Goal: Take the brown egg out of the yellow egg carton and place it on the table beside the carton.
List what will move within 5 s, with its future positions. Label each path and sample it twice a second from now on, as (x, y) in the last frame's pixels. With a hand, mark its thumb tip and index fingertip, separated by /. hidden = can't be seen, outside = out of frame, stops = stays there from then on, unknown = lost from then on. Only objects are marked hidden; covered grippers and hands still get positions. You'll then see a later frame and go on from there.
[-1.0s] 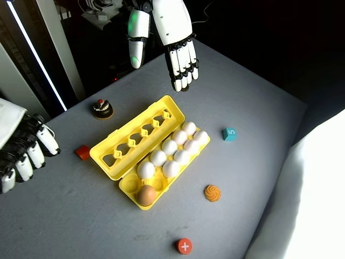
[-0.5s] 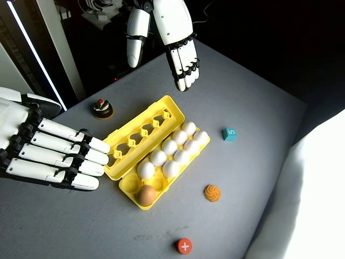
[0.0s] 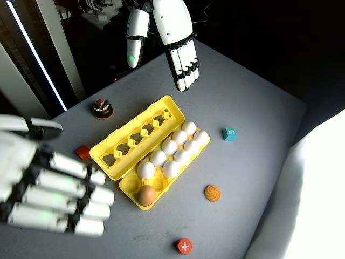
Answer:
brown egg: (146, 195) (146, 195) hidden hidden hidden hidden hidden hidden hidden hidden (117, 231)
left robot hand: (61, 129)/(103, 179) (94, 179)/(134, 221) (108, 183)/(145, 212) (122, 186)/(155, 204) (133, 189)/(163, 197) (134, 190)/(162, 198) (135, 191)/(161, 198) (137, 192)/(162, 198) (135, 197)/(162, 204) (111, 227)/(137, 237) (106, 227)/(132, 238)

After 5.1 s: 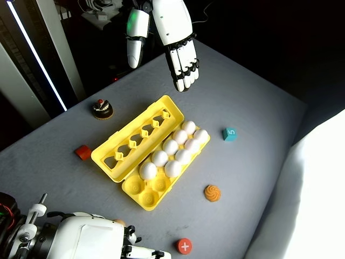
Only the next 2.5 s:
brown egg: (117, 231) (127, 224) (128, 224) stops
left robot hand: (105, 227)/(130, 238) (114, 219)/(140, 230) (114, 216)/(140, 233) (107, 210)/(135, 234) (60, 175)/(91, 208) (30, 147)/(43, 178)

